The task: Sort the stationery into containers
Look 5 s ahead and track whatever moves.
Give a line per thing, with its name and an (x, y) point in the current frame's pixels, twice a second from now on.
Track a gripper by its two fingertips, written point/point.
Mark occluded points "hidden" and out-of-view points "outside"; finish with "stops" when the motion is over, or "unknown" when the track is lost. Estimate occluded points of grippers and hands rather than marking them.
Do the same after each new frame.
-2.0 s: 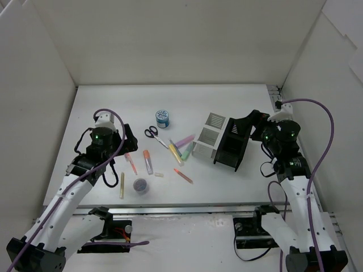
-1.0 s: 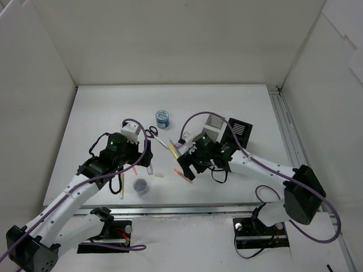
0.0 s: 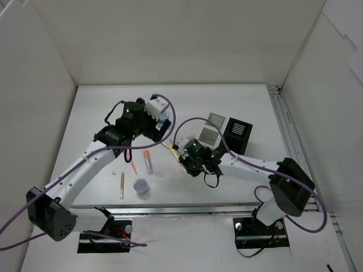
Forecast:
slim orange highlighter: (184, 167) (202, 140) (215, 133) (216, 134) (216, 134) (217, 133) (217, 134) (215, 139) (202, 149) (195, 147) (185, 131)
clear pen cap: (159, 175) (159, 175) (159, 175) hidden hidden hidden hidden hidden hidden hidden (160, 151)
robot's left gripper: (149, 117)/(165, 131) (153, 121)/(158, 141) (157, 158)/(158, 173) (157, 166)/(158, 180) (161, 171)/(161, 181) (162, 170)/(162, 172) (161, 154)/(161, 155) (170, 113)/(170, 114) (165, 115)/(165, 115) (159, 121)/(159, 121) (162, 139)/(163, 139)
robot's right gripper: (189, 171)/(189, 171) (204, 148)/(204, 148) (216, 143)/(216, 143) (216, 143)/(217, 143) (217, 143)/(217, 143) (218, 142)/(218, 142) (218, 142)/(219, 141) (216, 146)/(216, 146) (203, 157)/(204, 156) (197, 155)/(198, 154) (191, 133)/(191, 132)

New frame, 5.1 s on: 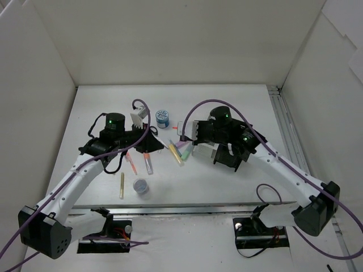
slim orange highlighter: (183, 128) hidden (189, 147) (186, 150) (186, 151) (185, 150) (185, 151) (184, 152) stops
clear pen cap: (160, 151) (166, 161) (172, 163) (174, 161) (173, 160) (173, 161) (173, 162) stops
robot's left gripper: (163, 145)/(163, 145) (170, 155)/(171, 156) (178, 161)/(178, 161) (180, 156)/(181, 156) (178, 156)/(179, 156) (178, 157)/(178, 157) stops
robot's right gripper: (189, 129)/(189, 129) (195, 137)/(195, 136) (195, 142)/(195, 142) (192, 147)/(192, 146) (194, 145)/(194, 144) (193, 142)/(193, 142) (192, 142)/(191, 142) (190, 144)/(190, 144) (190, 144)/(190, 144) (190, 145)/(189, 145) (190, 147)/(190, 147)

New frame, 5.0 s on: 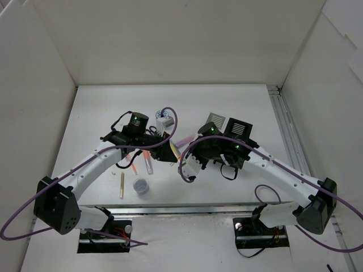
slim orange highlighter: (185, 154) (184, 155) (183, 156) (184, 155) (185, 152) hidden (180, 169) (183, 140) (192, 114) (202, 106) (211, 113)
clear pen cap: (172, 164) (173, 164) (173, 164) (176, 161) (178, 158) hidden hidden hidden (190, 107) (201, 98) (209, 102)
robot's left gripper: (177, 160)/(177, 160) (178, 161)/(178, 161) (178, 160)/(178, 160) (179, 161)/(179, 161) (183, 155)/(184, 155) (191, 143)/(191, 143) (201, 109)/(201, 109) (173, 106)/(183, 116) (128, 121)/(146, 123) (114, 132)/(134, 129) (112, 135)/(132, 131)
robot's right gripper: (190, 147)/(190, 147) (190, 147)/(189, 147) (188, 149)/(187, 149) (186, 151)/(186, 150) (189, 148)/(189, 147) (193, 139)/(192, 138) (180, 174)/(179, 174) (181, 139)/(181, 138) (191, 121)/(191, 120) (203, 107)/(204, 107) (210, 116)/(211, 116)

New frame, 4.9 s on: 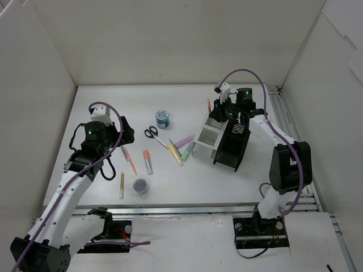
slim orange highlighter: (209, 109) (214, 121) (214, 121) hidden (214, 121) hidden hidden hidden (214, 121) stops
slim grey-purple pen: (123, 151) (123, 151) (123, 151) (123, 151) (123, 151) (123, 150) (123, 150) (140, 139) (152, 134) (155, 135) (158, 137)
slim coral pen: (131, 161) (131, 161) (131, 161) (131, 161) (131, 161) (132, 160) (142, 157) stops
robot's left gripper: (113, 134)/(133, 130) (110, 136)/(130, 132) (111, 135)/(131, 131) (108, 147)/(127, 139) (107, 156)/(122, 146) (117, 148)/(122, 144) (119, 147)/(119, 146) (129, 125)/(129, 125) (148, 126)/(148, 126) (149, 125)/(149, 125) (141, 134)/(155, 122)
robot's right gripper: (209, 114)/(210, 114) (212, 118)/(215, 116) (209, 114)/(222, 104) (171, 116)/(183, 99) (173, 128)/(190, 119) (188, 132)/(207, 124) (191, 136)/(210, 128) (168, 153)/(179, 135) (154, 152)/(164, 134) (155, 138)/(156, 136) (158, 134)/(159, 133)

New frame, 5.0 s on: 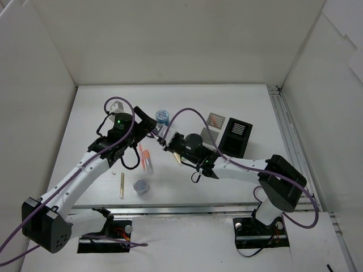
slim coral pen: (142, 156) (142, 156) (142, 156) (142, 156) (142, 156) (142, 156) (142, 151) (144, 132) (163, 130) (169, 125) (208, 103)
robot's left gripper: (141, 134)/(155, 122) (114, 130)/(132, 120) (109, 136)/(128, 127) (119, 137)/(138, 131) (128, 146)/(144, 141) (137, 150)/(143, 147) (139, 145)/(139, 145) (144, 112)/(144, 112) (166, 117)/(166, 117) (158, 113)/(173, 116) (130, 117)/(150, 115)
robot's right gripper: (159, 134)/(159, 133) (210, 109)/(211, 107) (226, 119)/(225, 117) (228, 121)/(225, 112) (226, 106)/(243, 88) (226, 109)/(248, 104) (214, 112)/(235, 109) (176, 132)/(190, 121) (159, 132)/(168, 125) (162, 125)/(163, 125) (203, 102)/(204, 101)

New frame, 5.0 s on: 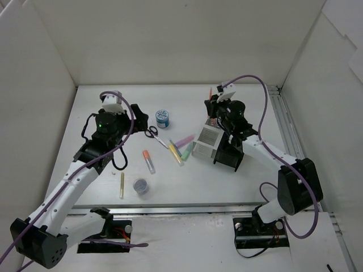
slim coral pen: (210, 101) (211, 112) hidden hidden (212, 118) hidden (212, 118) stops
slim yellow pen: (122, 185) (122, 185) (122, 185) (122, 185) (122, 184) (123, 144) (144, 127) (151, 123) (150, 121) hidden hidden
robot's left gripper: (127, 118)/(147, 116) (115, 145)/(133, 137) (110, 184)/(127, 171) (115, 196)/(125, 188) (123, 186)/(123, 186) (125, 148)/(125, 148) (150, 130)/(151, 129) (156, 127)/(156, 126) (156, 125)/(156, 125) (151, 127)/(163, 115) (121, 131)/(138, 120)
robot's right gripper: (205, 101)/(206, 101) (211, 110)/(213, 110) (207, 114)/(221, 110) (212, 113)/(231, 109) (218, 112)/(239, 110) (194, 131)/(208, 116) (164, 144)/(176, 127) (158, 133)/(167, 124) (158, 129)/(158, 129) (162, 123)/(163, 122) (207, 104)/(208, 103)

